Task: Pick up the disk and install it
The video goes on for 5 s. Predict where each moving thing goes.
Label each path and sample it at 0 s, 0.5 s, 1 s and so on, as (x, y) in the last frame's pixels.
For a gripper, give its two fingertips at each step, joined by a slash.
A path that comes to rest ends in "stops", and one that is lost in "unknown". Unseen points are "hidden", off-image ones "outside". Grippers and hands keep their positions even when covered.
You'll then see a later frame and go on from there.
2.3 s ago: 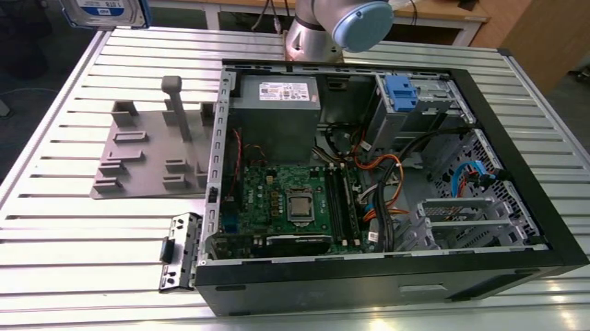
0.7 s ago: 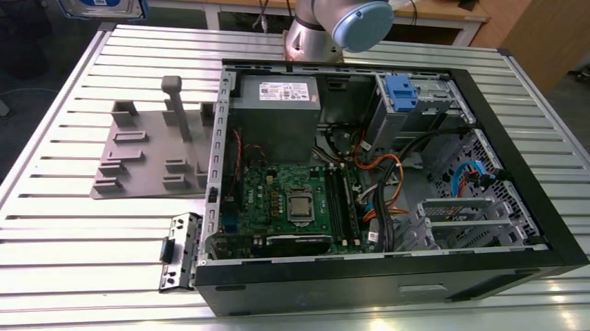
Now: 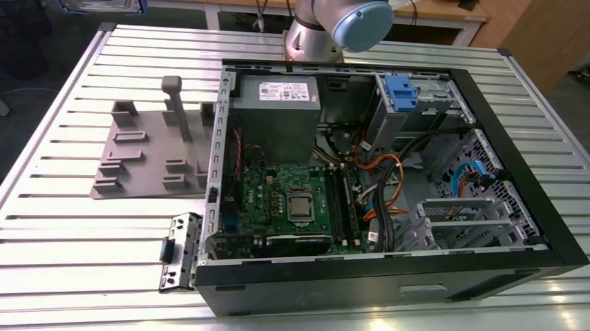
hard disk in blue caddy: (101, 5) (102, 5) (104, 5) (107, 5) (110, 5) (113, 5) (116, 5) (119, 5) (122, 5) (125, 5) (128, 5)

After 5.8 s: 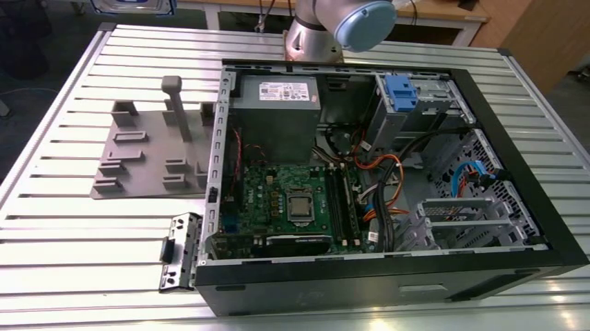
hard disk in blue caddy: (133, 6) (136, 6) (138, 6) (141, 6) (143, 6) (150, 6) (157, 6) (165, 6) (179, 7) (192, 8) (198, 10)

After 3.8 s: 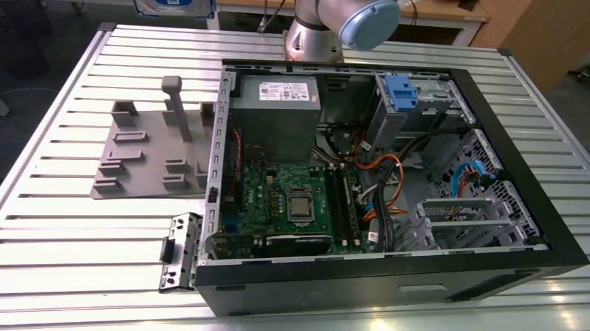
hard disk in blue caddy: (174, 6) (187, 8) (196, 9) (200, 11) (202, 13) (206, 15) (213, 16) (220, 18) (227, 19) (239, 20) (252, 21)

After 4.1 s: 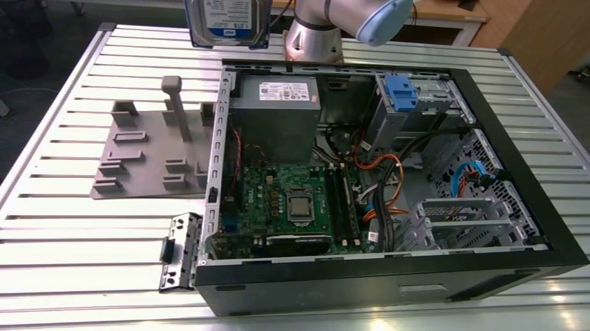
hard disk in blue caddy: (229, 19) (242, 20) (254, 22) (267, 23) (280, 24) (293, 25) (302, 27) (310, 29) (315, 32) (318, 34) (321, 36)
gripper: outside outside outside outside outside outside outside outside/(298, 3) outside/(303, 8) (303, 2)/(305, 15) (304, 7)/(307, 20)

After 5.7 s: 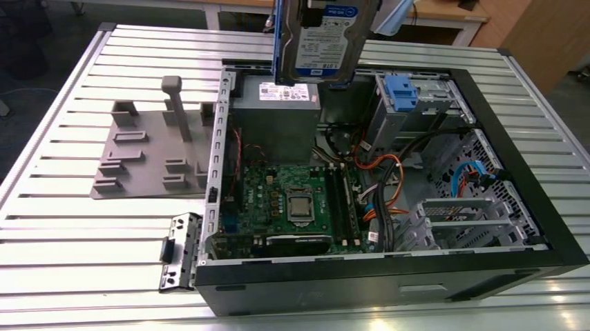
hard disk in blue caddy: (324, 39) (326, 42) (329, 47) (332, 52) (335, 58) (339, 62) (343, 66) (350, 71) (356, 77) (364, 82) (372, 89)
gripper: (306, 8)/(309, 22) (308, 15)/(311, 30) (310, 22)/(312, 38) (311, 31)/(314, 48) (312, 37)/(315, 55) (313, 40)/(316, 57) (317, 44)/(320, 61) (323, 51)/(326, 68) (328, 58)/(332, 76) (339, 64)/(343, 82) (347, 71)/(351, 89)

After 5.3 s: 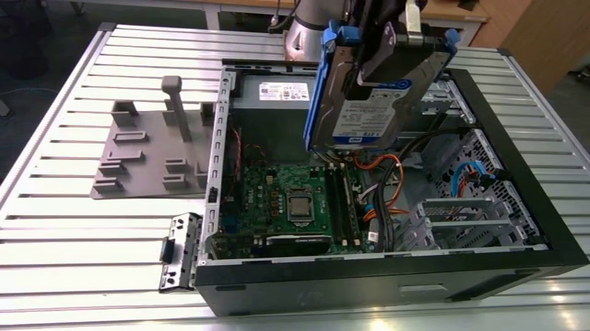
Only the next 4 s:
hard disk in blue caddy: (376, 94) (381, 103) (389, 112) (402, 120) (415, 129) (428, 137) (441, 145) (459, 152) (470, 156)
gripper: (350, 75)/(354, 94) (354, 84)/(358, 104) (357, 93)/(362, 114) (361, 104)/(366, 126) (375, 112)/(381, 134) (392, 119)/(399, 142) (410, 126)/(418, 150) (429, 133)/(439, 157) (449, 139)/(459, 164)

